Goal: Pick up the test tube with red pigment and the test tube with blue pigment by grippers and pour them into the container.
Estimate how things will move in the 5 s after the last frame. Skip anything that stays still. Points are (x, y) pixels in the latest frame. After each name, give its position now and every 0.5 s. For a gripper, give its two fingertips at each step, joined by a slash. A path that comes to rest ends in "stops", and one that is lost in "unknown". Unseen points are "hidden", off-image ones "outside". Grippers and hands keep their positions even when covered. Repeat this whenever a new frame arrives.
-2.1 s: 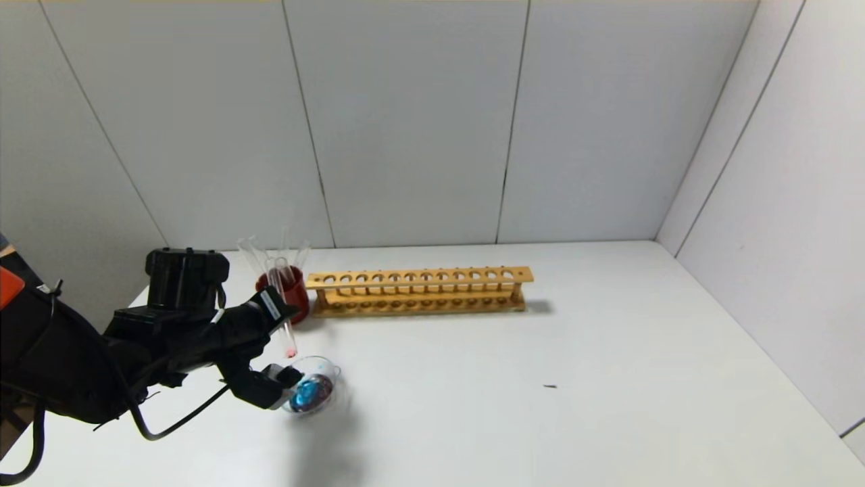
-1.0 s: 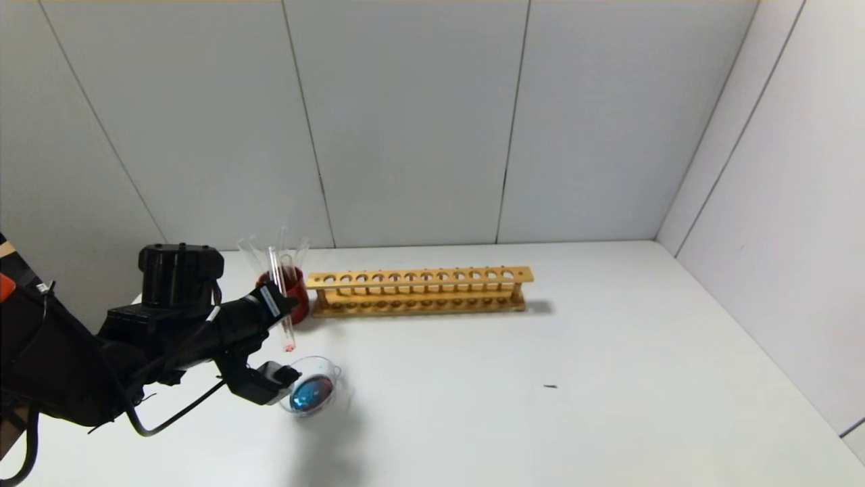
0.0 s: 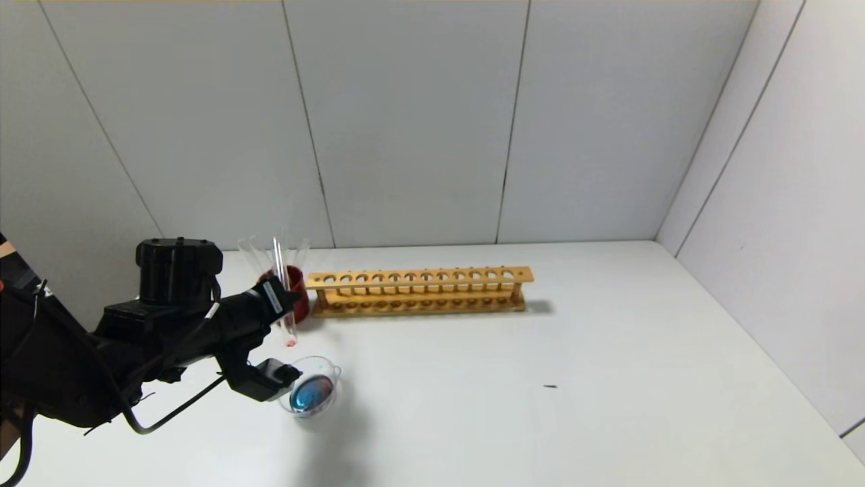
clear test tube with red pigment residue: (284, 291) (284, 287) (274, 272) (264, 255) hidden (220, 223) (243, 226) (263, 234) (272, 243) stops
robot's left gripper: (298, 293)/(291, 298) (297, 289)/(290, 294) (295, 272)/(290, 279) (271, 238)/(269, 248) (196, 186)/(206, 196) (220, 203)/(232, 207) (241, 210)/(251, 211) (263, 215)/(272, 216) (269, 227)/(278, 227) stops

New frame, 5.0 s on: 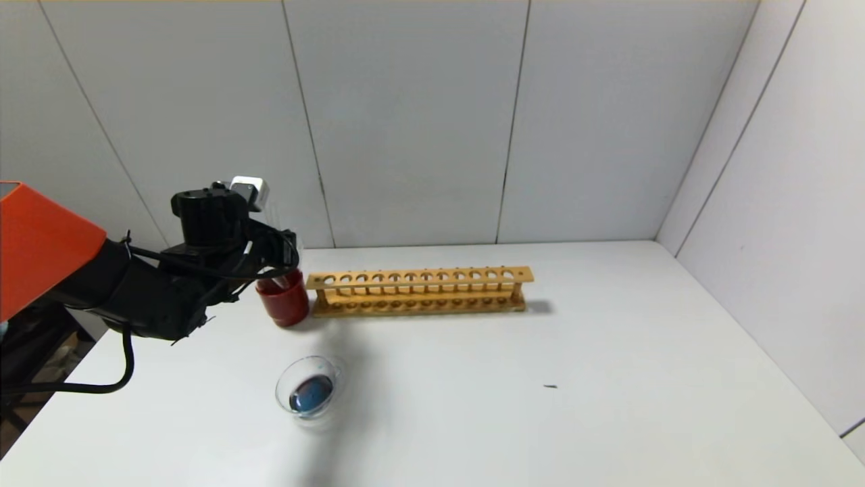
clear test tube with red pigment residue: (278, 245) (276, 244) (277, 250) (276, 250) (276, 251) (269, 268) (264, 275) (259, 278) stops
robot's left gripper: (276, 228)/(285, 228) (275, 228)/(284, 229) (275, 236)/(284, 236) (275, 235)/(284, 236) (274, 237)/(286, 238) (255, 236)/(302, 239) (251, 234)/(307, 238) (250, 232)/(306, 237) (246, 226)/(304, 230) (238, 214)/(298, 219) (217, 185)/(283, 190)

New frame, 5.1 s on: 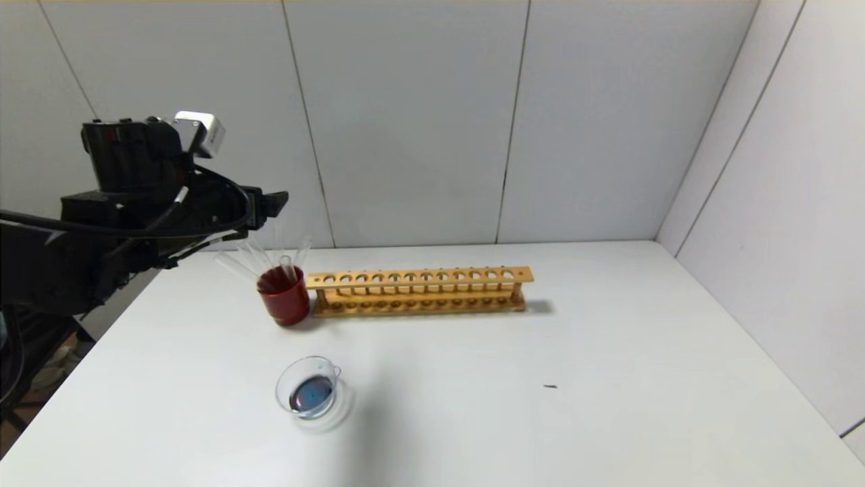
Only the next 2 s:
robot's left gripper: (212, 179)/(278, 183) (94, 138)/(190, 145) outside outside outside

